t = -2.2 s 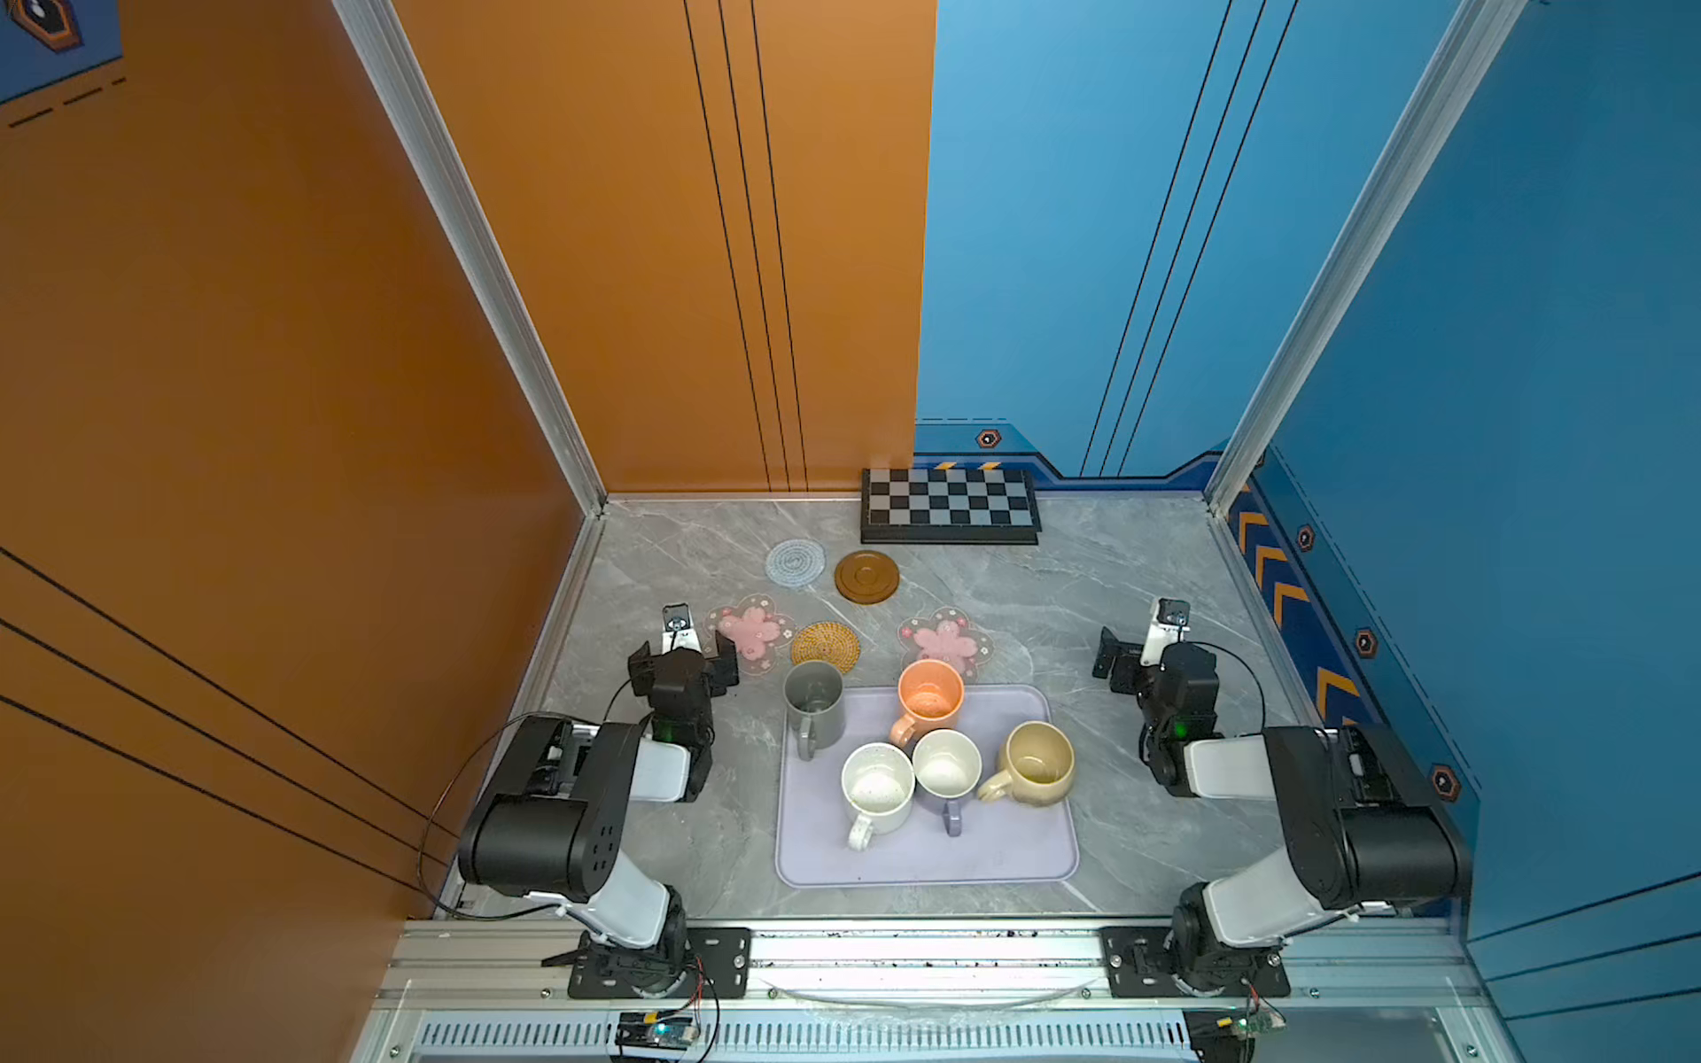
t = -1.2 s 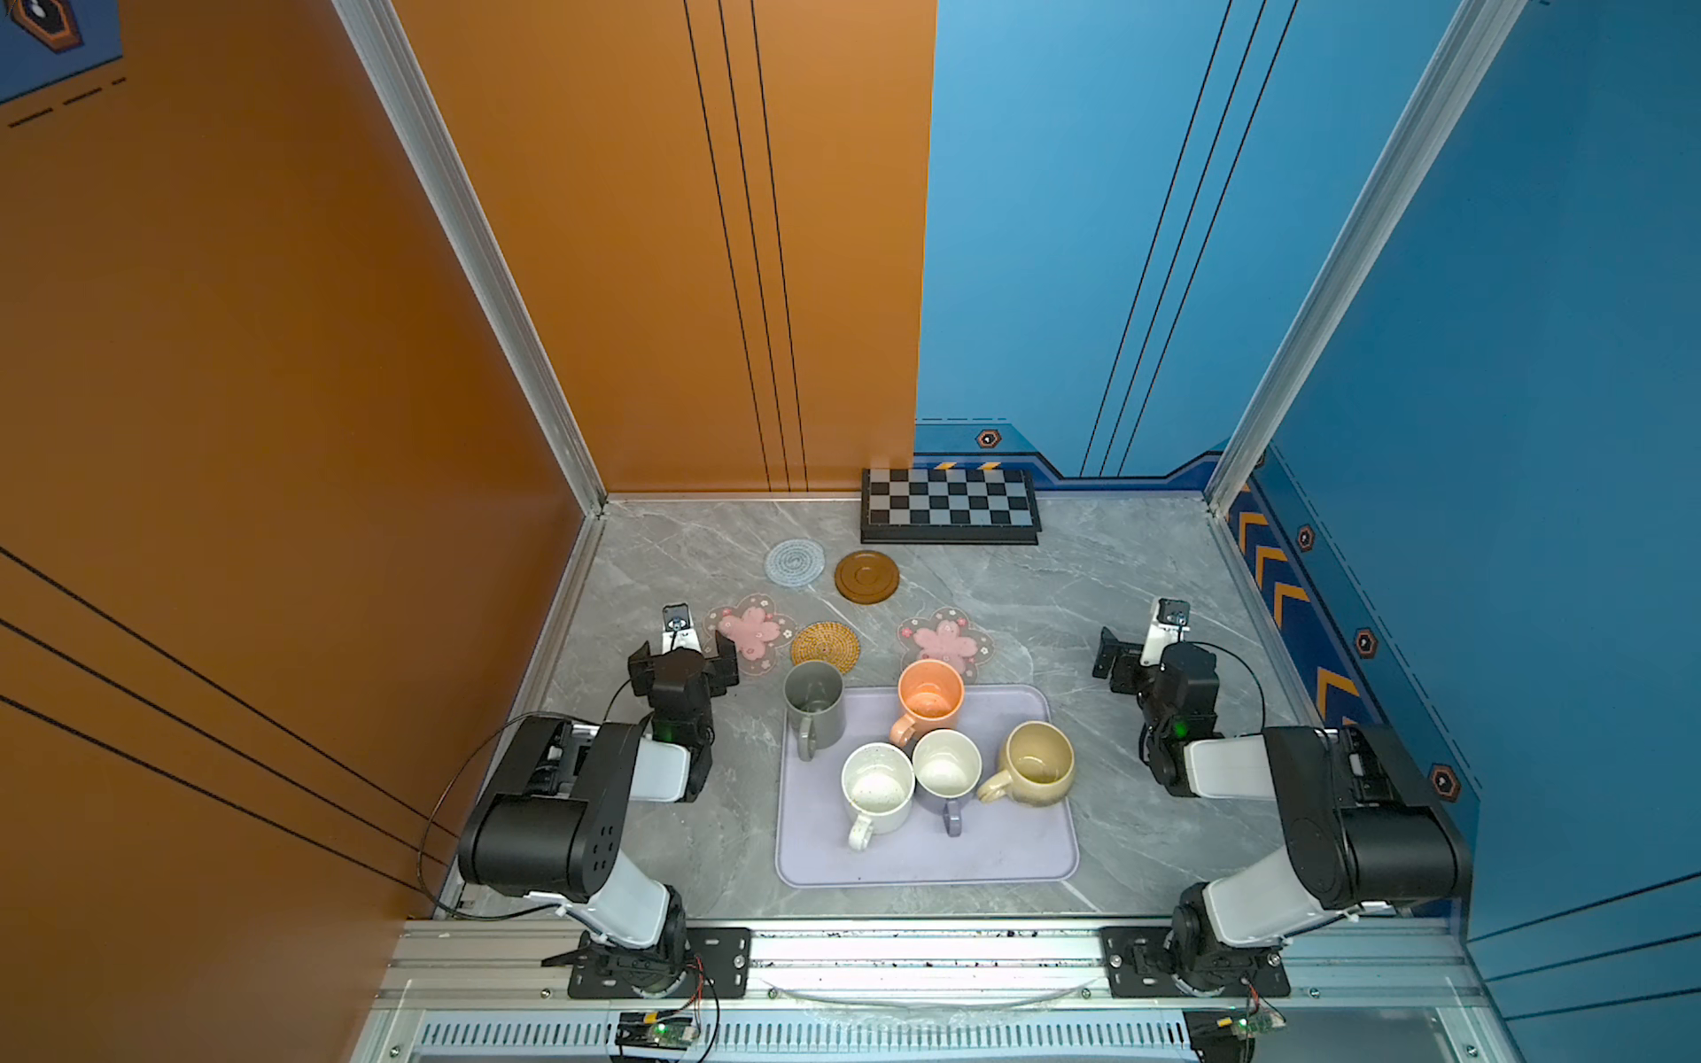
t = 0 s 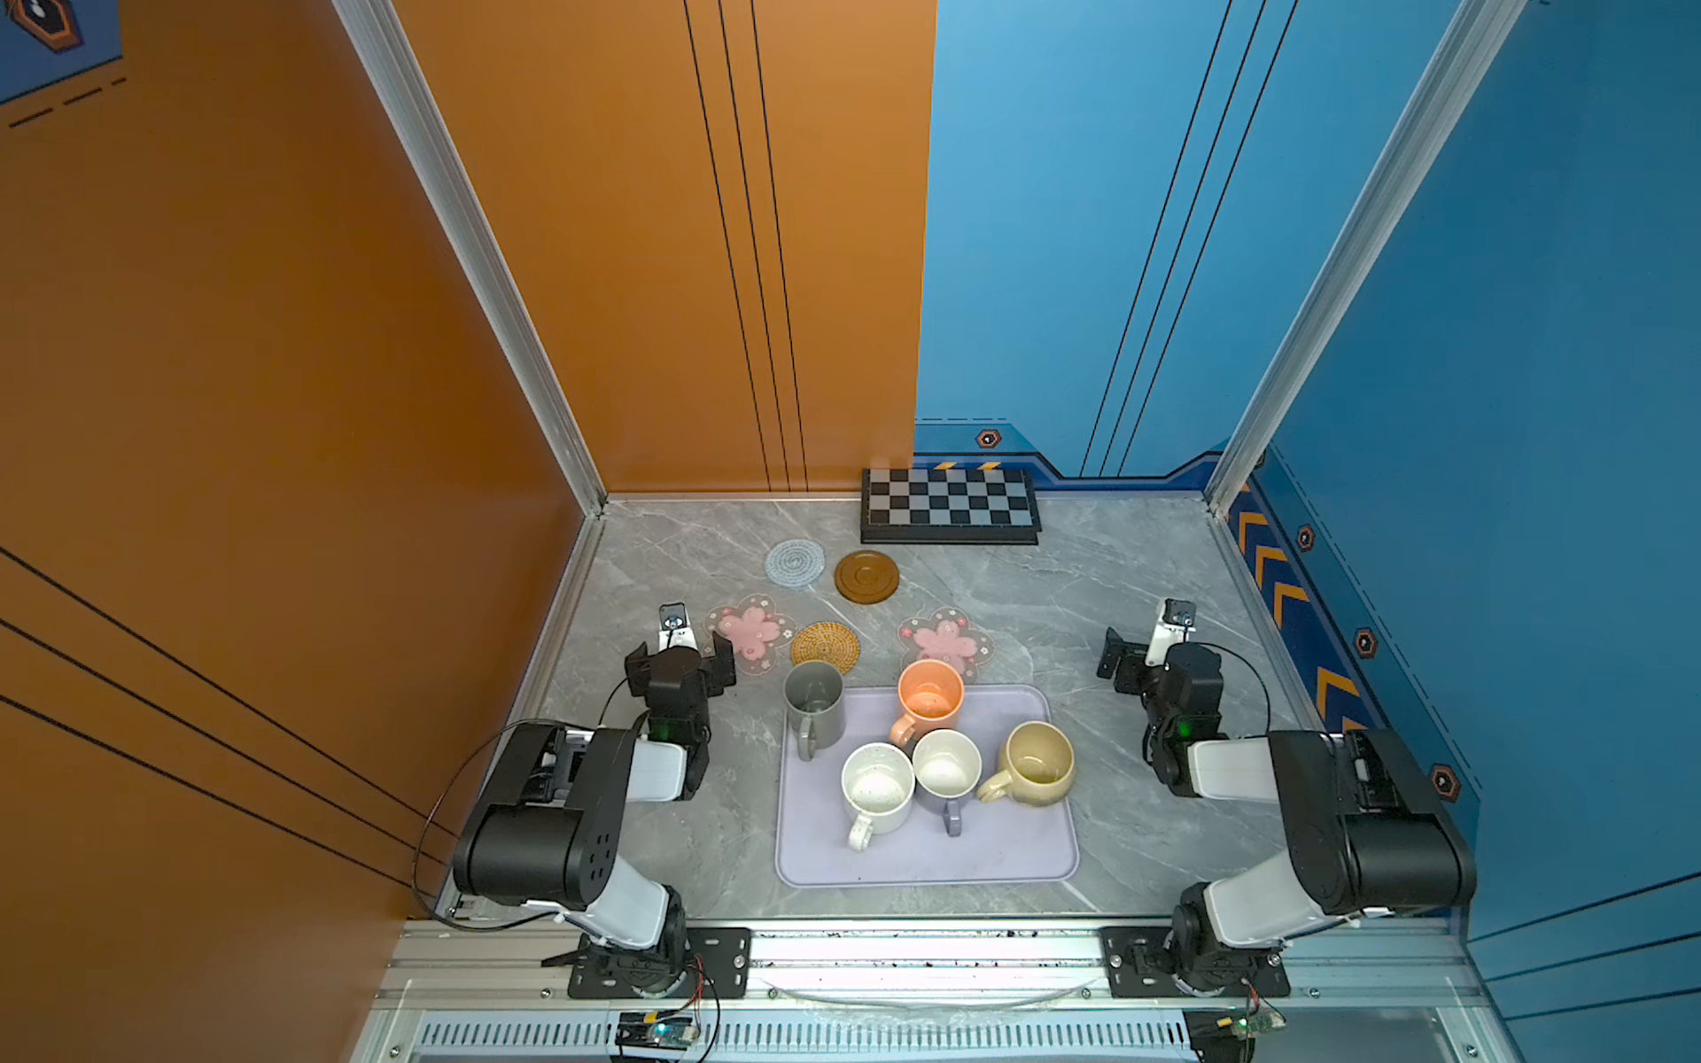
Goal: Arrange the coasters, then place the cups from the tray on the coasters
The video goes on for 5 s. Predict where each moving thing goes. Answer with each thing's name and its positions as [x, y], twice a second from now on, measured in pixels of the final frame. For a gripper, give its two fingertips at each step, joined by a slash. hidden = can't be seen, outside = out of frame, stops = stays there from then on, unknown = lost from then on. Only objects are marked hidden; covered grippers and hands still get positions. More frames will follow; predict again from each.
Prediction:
robot's left gripper: [650, 645]/[714, 636] [642, 601]/[715, 594] [641, 585]/[717, 581] [631, 590]/[709, 583] [636, 564]/[712, 555] [645, 583]/[717, 570] [667, 604]/[734, 589] [670, 607]/[736, 593] stops
robot's right gripper: [1110, 631]/[1175, 641] [1129, 589]/[1199, 599] [1106, 559]/[1178, 562] [1055, 559]/[1126, 557] [1004, 550]/[1069, 539] [921, 586]/[974, 566] [903, 635]/[949, 608] [900, 650]/[943, 622] [904, 654]/[945, 625] stops

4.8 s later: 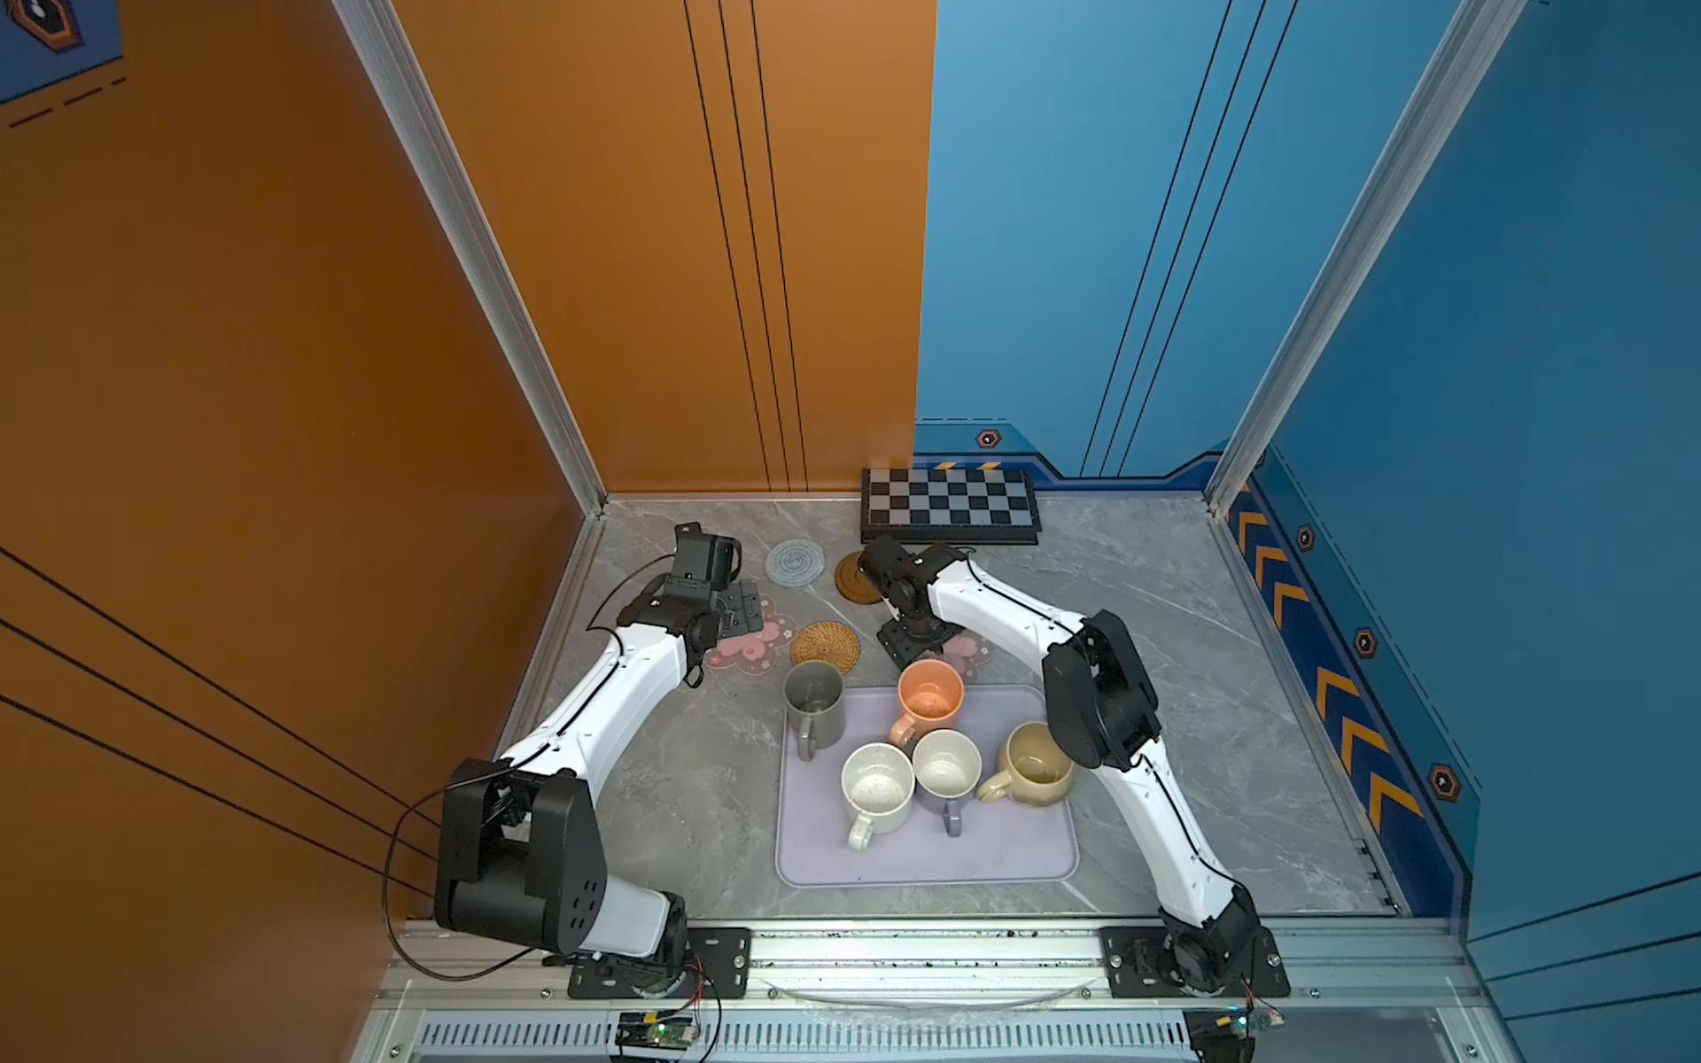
pink flower-shaped coaster: [944, 640] [962, 640] [988, 640] [1020, 632] [1047, 622] [1071, 622] stops
robot's left gripper: [677, 616]/[742, 603] [672, 610]/[739, 597] [677, 598]/[745, 586] [687, 596]/[755, 586] [694, 587]/[764, 579] stops
robot's right gripper: [907, 658]/[946, 632] [931, 652]/[971, 629] [962, 645]/[1004, 626] [995, 641]/[1039, 629] [1034, 630]/[1080, 625] [1069, 635]/[1116, 634] [1069, 636]/[1116, 636] [1045, 645]/[1091, 645] [1042, 632]/[1086, 636] [1050, 619]/[1093, 628] [1024, 617]/[1068, 622]

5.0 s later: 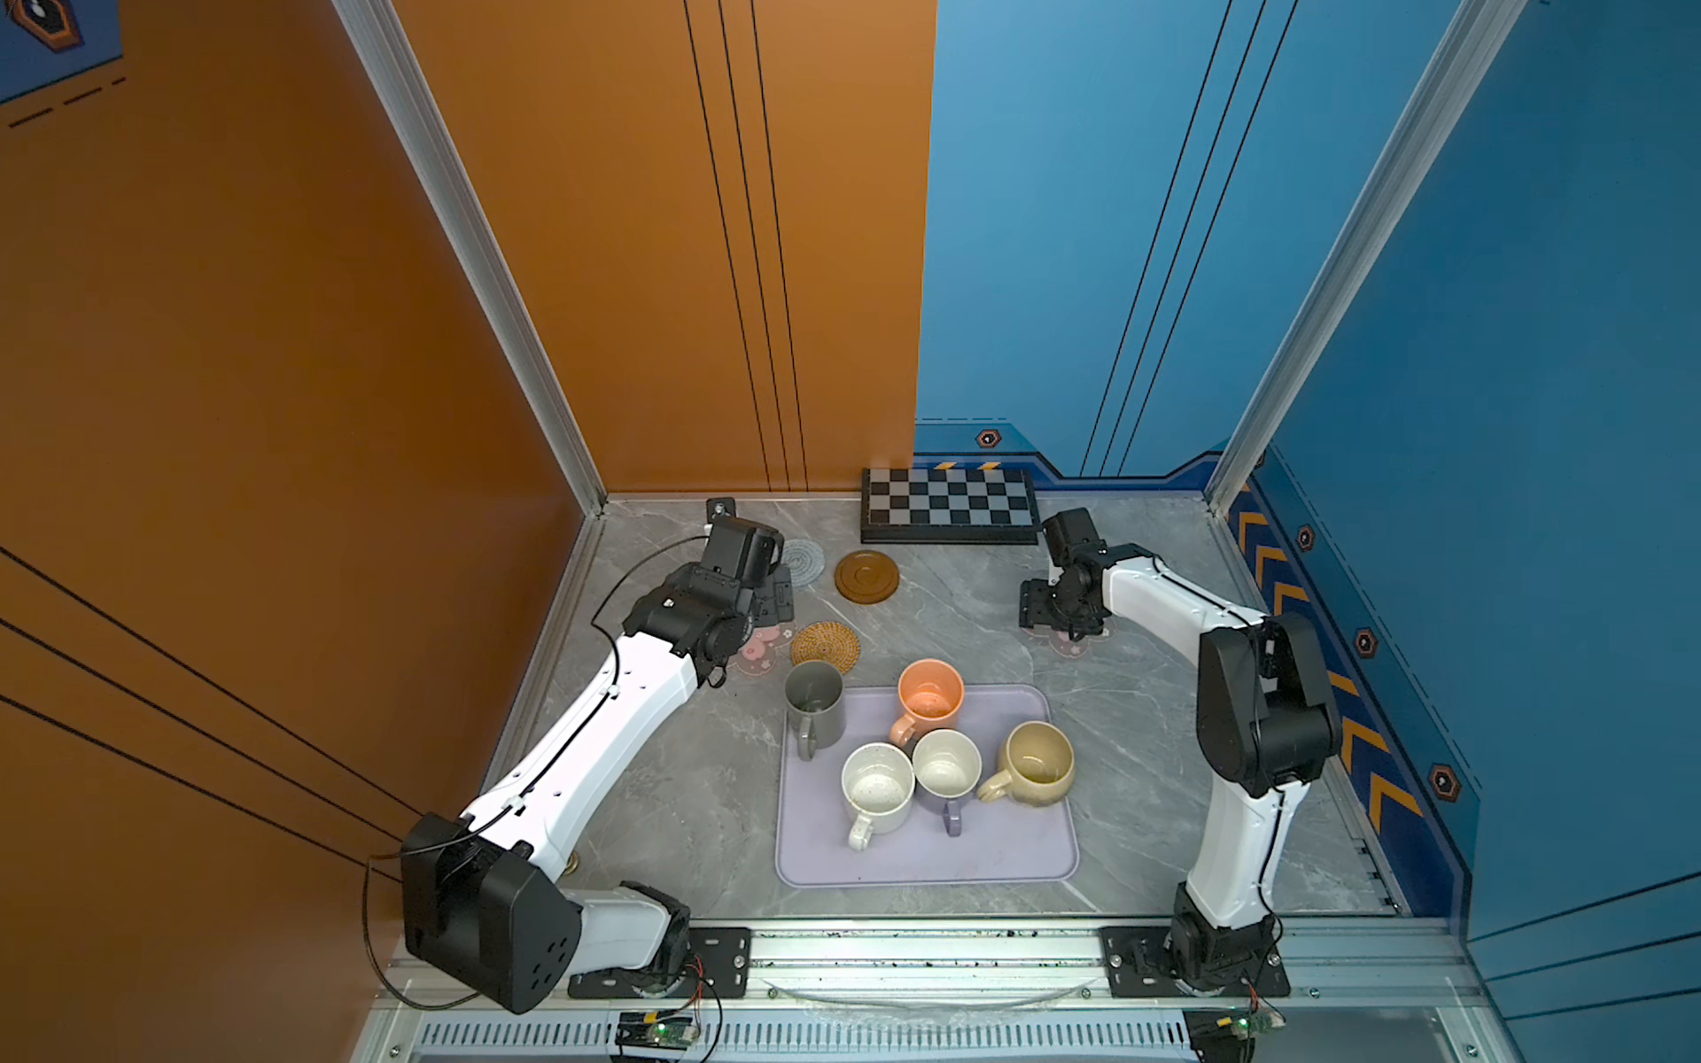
robot's left gripper: [700, 591]/[772, 584] [697, 590]/[770, 583] [698, 592]/[770, 585] [698, 591]/[770, 585] [698, 593]/[770, 587] [701, 595]/[773, 589] [711, 600]/[782, 595] [727, 602]/[795, 598] stops
robot's right gripper: [1024, 617]/[1068, 622] [1042, 643]/[1086, 639] [1047, 638]/[1091, 631] [1045, 624]/[1088, 620] [1065, 620]/[1108, 624] [1053, 627]/[1097, 630] [1097, 588]/[1141, 600] [1078, 561]/[1123, 574] [1049, 551]/[1095, 554] [1045, 566]/[1092, 566] [1052, 575]/[1097, 573]

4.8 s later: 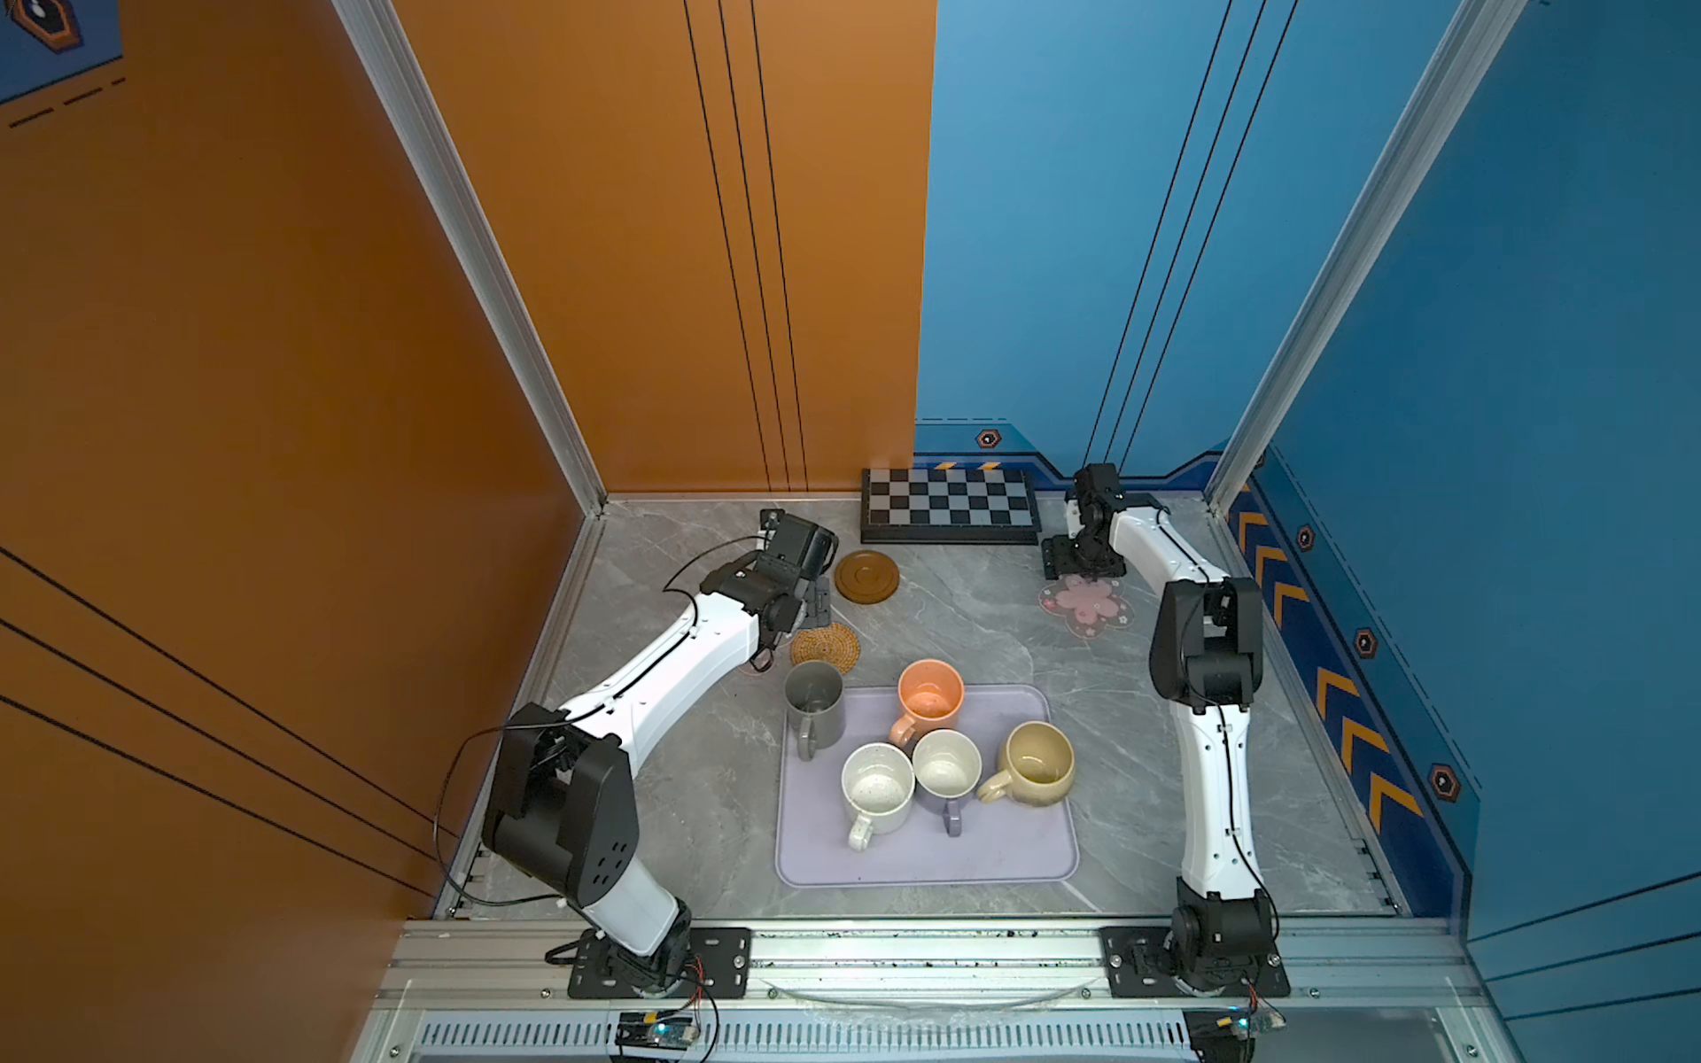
round brown wooden coaster: [866, 577] [866, 577] [866, 577] [866, 577] [866, 577] [866, 577] [866, 577] [866, 577] [874, 577] [900, 579] [909, 579]
robot's left gripper: [740, 601]/[807, 598] [740, 601]/[806, 598] [739, 603]/[806, 600] [744, 604]/[811, 601] [756, 603]/[820, 601] [788, 588]/[833, 581] [805, 581]/[821, 574] [825, 568]/[839, 559] [837, 562]/[852, 552] [869, 571]/[884, 562] [853, 572]/[870, 563]
robot's right gripper: [1049, 572]/[1094, 571] [1063, 582]/[1108, 581] [1067, 585]/[1113, 586] [1061, 554]/[1108, 556] [1039, 586]/[1088, 581] [966, 573]/[1007, 572] [933, 577]/[972, 578] [935, 598]/[975, 600] [940, 591]/[979, 594] [944, 586]/[984, 590] [933, 595]/[970, 600]

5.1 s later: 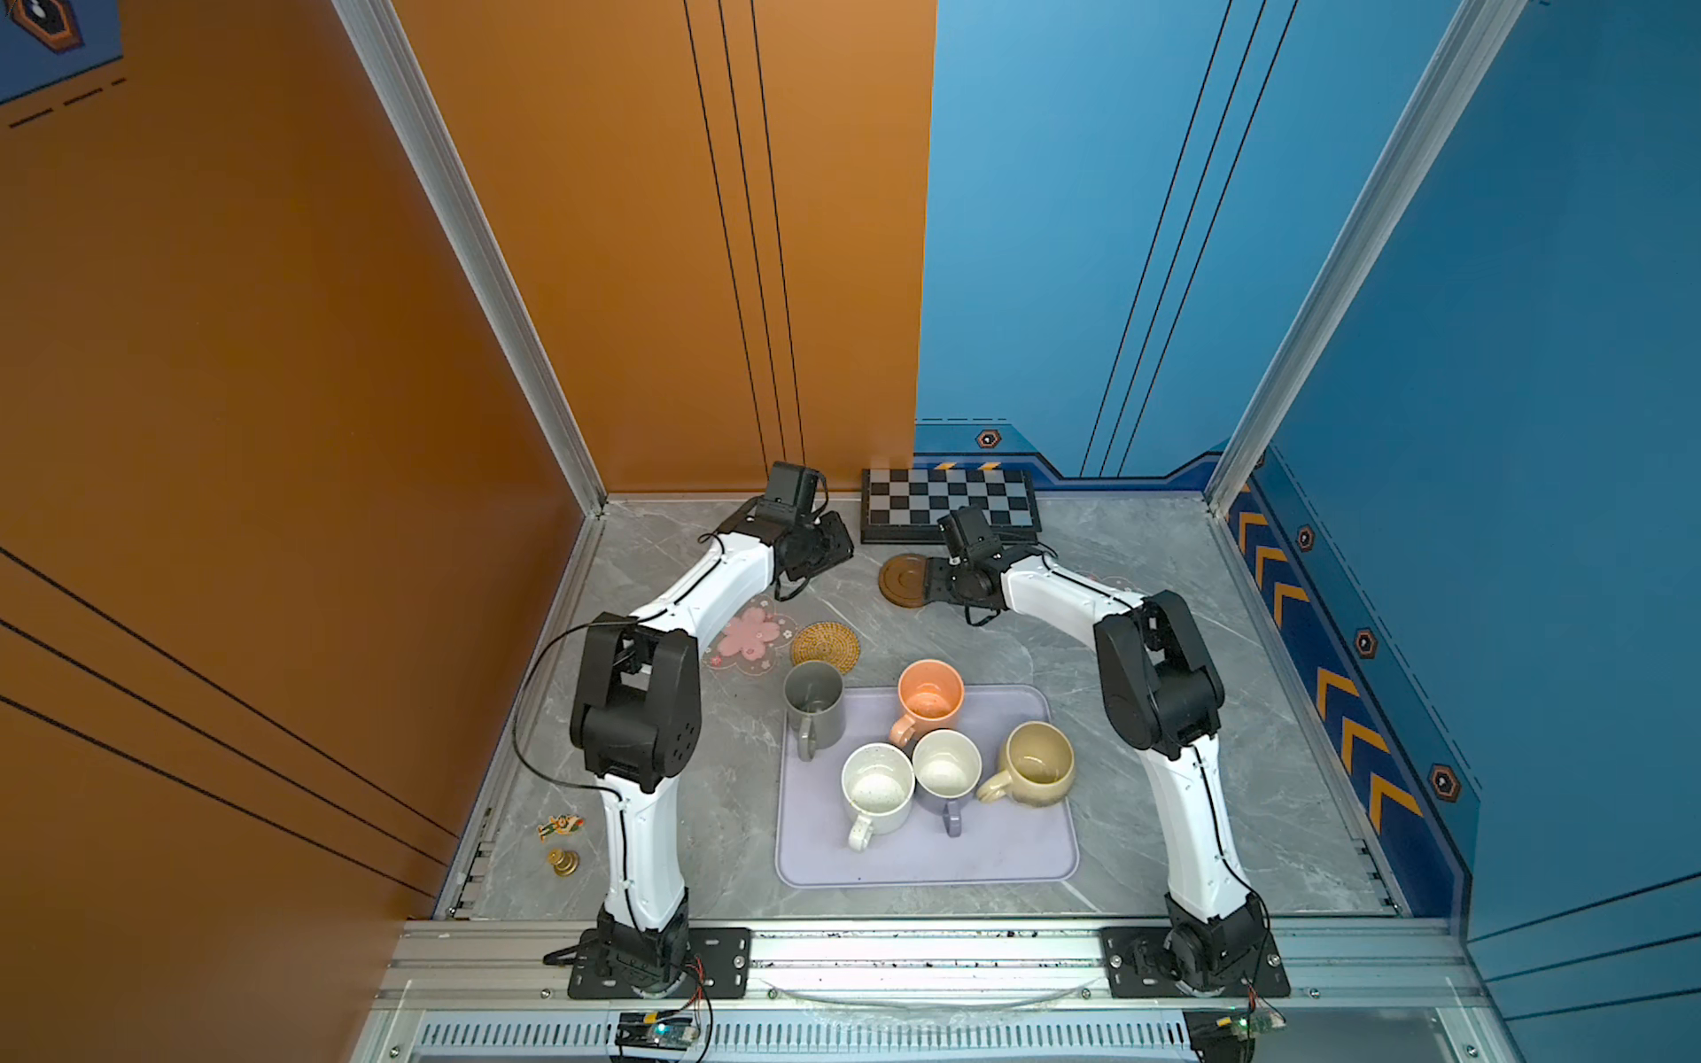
round brown wooden coaster: [909, 579] [909, 579] [909, 579] [926, 587] [965, 606] [992, 616] [1023, 614] stops
robot's left gripper: [835, 553]/[854, 544] [816, 562]/[835, 553] [808, 564]/[828, 553] [780, 577]/[802, 563] [772, 585]/[796, 569] [780, 594]/[809, 577] [774, 608]/[805, 590] [774, 609]/[806, 592] [772, 613]/[806, 595] [780, 620]/[816, 604] [779, 598]/[817, 585]
robot's right gripper: [926, 581]/[962, 586] [908, 575]/[922, 577] [900, 573]/[910, 575] [929, 582]/[936, 583] [976, 604]/[981, 605] [998, 617]/[1003, 617] [1025, 609]/[1030, 610] [1004, 614]/[1008, 615] [1003, 611]/[1016, 613] [988, 583]/[1012, 588] [996, 566]/[1028, 571]

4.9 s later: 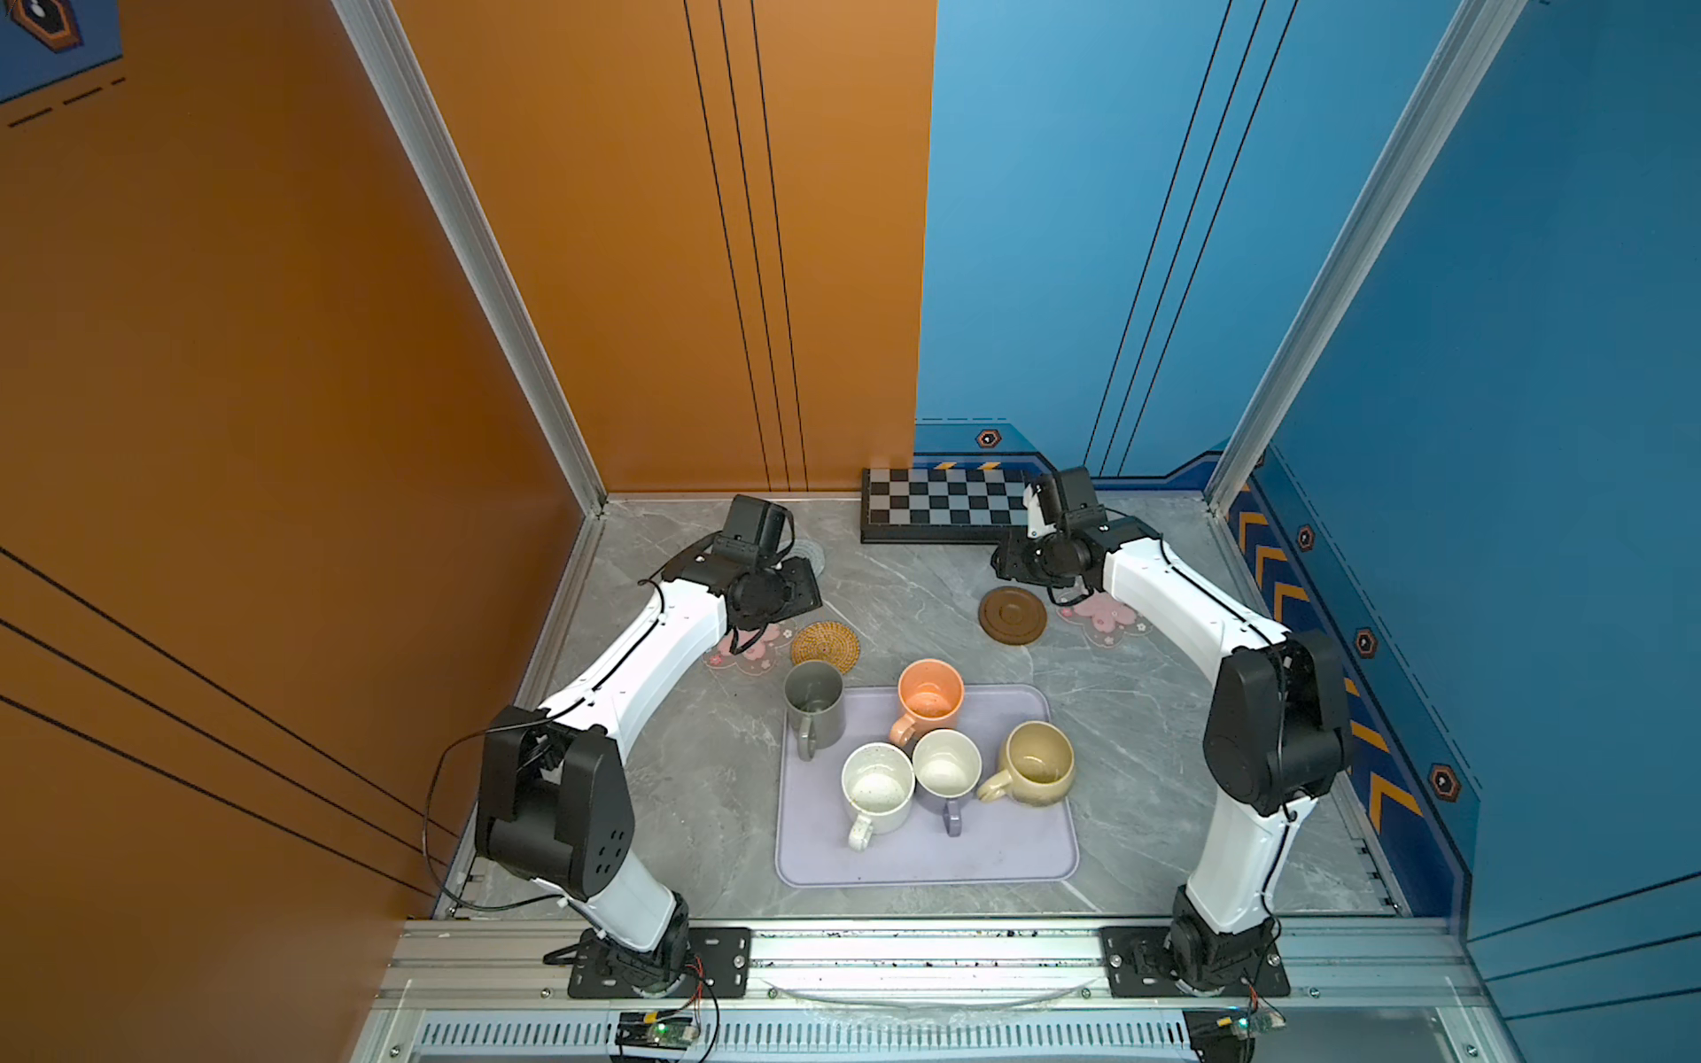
round pale blue coaster: [795, 561] [795, 561] [795, 561] [795, 561] [795, 561] [795, 561] [800, 566] [848, 585] [865, 596] [885, 610] [904, 622]
robot's left gripper: [779, 604]/[817, 591] [790, 589]/[827, 580] [786, 573]/[821, 562] [790, 558]/[813, 550] [787, 552]/[793, 550] [787, 553]/[788, 553] [796, 561]/[797, 561] [844, 578]/[845, 578] [857, 592]/[857, 592] [882, 607]/[883, 607] [901, 617]/[901, 617]
robot's right gripper: [993, 561]/[1024, 567] [1017, 567]/[1054, 575] [1031, 557]/[1067, 567] [1032, 554]/[1068, 564] [1038, 560]/[1074, 569] [1041, 561]/[1073, 569] [1043, 567]/[1073, 574] stops

